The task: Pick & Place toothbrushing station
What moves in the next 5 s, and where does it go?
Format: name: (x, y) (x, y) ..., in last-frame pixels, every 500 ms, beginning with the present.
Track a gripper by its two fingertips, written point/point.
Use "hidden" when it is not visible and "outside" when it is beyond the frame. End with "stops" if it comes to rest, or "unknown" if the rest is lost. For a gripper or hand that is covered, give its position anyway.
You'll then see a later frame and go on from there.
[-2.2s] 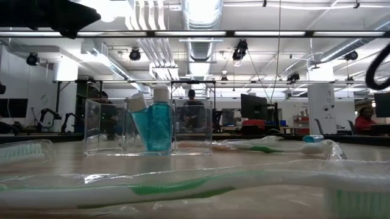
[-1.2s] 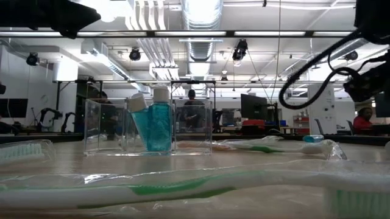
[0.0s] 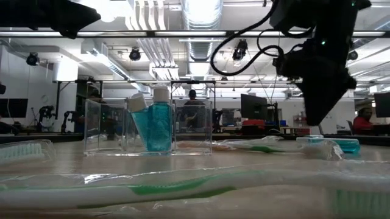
blue mouthwash bottle: (330, 146) (330, 146) (313, 145) (288, 145) stops
robot's right gripper: (311, 127)/(315, 127) (362, 129)/(365, 127) (349, 155)/(352, 154) (292, 142)/(296, 143) (257, 109)/(263, 111) (260, 98)/(272, 101) (252, 117)/(271, 122) (255, 121)/(273, 125) (254, 135)/(272, 138) (257, 145)/(274, 147) (257, 146)/(267, 147)

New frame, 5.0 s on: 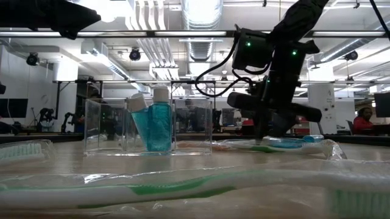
blue mouthwash bottle: (285, 144) (292, 144) (294, 144) (296, 144) (299, 144) stops
robot's right gripper: (257, 146)/(267, 147) (257, 147)/(264, 148) (247, 139)/(260, 140) (284, 143)/(285, 140) (271, 129)/(266, 127) (303, 134)/(292, 131) (291, 133)/(279, 130) (288, 135)/(276, 132) (292, 144)/(280, 141) (292, 150)/(280, 146) (291, 150)/(282, 147)

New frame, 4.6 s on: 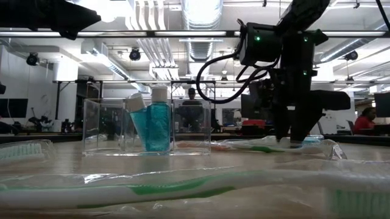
blue mouthwash bottle: (299, 144) (301, 144) (302, 142) (292, 132) (252, 96) (202, 68) (161, 49) (164, 66) (162, 76) (160, 79) (160, 79)
robot's right gripper: (292, 150)/(281, 146) (290, 150)/(283, 147) (288, 149)/(282, 147) (274, 138)/(270, 136) (231, 73)/(231, 74) (181, 17)/(183, 22) (151, 19)/(154, 25) (151, 41)/(154, 47) (149, 51)/(152, 56) stops

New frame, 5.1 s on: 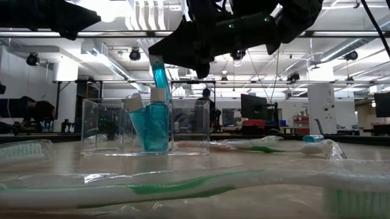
blue mouthwash bottle: (160, 79) (160, 79) (159, 78) (161, 77) (165, 76) (179, 90) (195, 99) (210, 106) (217, 110) (191, 76) (189, 72)
clear plastic organizer: (146, 127) (146, 127) (146, 127) (146, 127) (146, 127) (146, 127) (155, 127) (166, 127) (174, 127) stops
blue mouthwash bottle: (157, 121) (157, 121) (157, 121) (157, 121) (157, 121) (157, 121) (166, 121) (177, 121) (185, 120) stops
blue mouthwash bottle: (142, 122) (142, 122) (142, 122) (142, 122) (142, 122) (142, 122) (150, 122) (161, 122) (169, 122) stops
robot's right gripper: (149, 54)/(152, 59) (147, 44)/(149, 50) (147, 48)/(150, 54) (148, 50)/(150, 56) (151, 48)/(154, 54) (165, 66)/(168, 71) (176, 84)/(179, 90) (195, 82)/(197, 87) (202, 85)/(204, 90) (183, 51)/(186, 56) (181, 46)/(184, 52)

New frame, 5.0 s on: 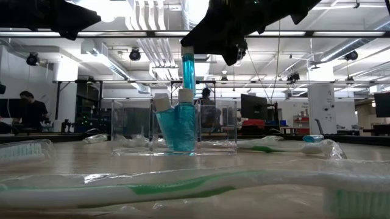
blue mouthwash bottle: (189, 72) (182, 87) (187, 105) (190, 117) (192, 120) stops
robot's right gripper: (181, 46)/(184, 52) (174, 62)/(176, 67) (178, 80)/(180, 85) (184, 93)/(187, 98) (185, 95)/(189, 100) (181, 83)/(186, 91) (210, 67)/(217, 72) (260, 52)/(267, 56) (276, 61)/(287, 64) (286, 87)/(297, 89) (298, 107)/(308, 107)

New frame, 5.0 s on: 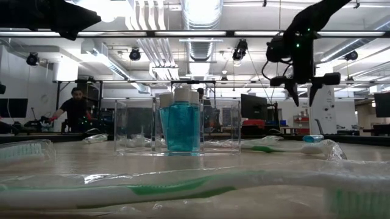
robot's right gripper: (298, 107)/(308, 107) (305, 117)/(315, 117) (310, 128)/(321, 127) (308, 131)/(319, 131) (308, 133)/(319, 132) (308, 135)/(318, 135) (307, 136)/(317, 136) (303, 136)/(316, 136) (301, 136)/(314, 137) (293, 134)/(307, 135) (286, 130)/(299, 132)

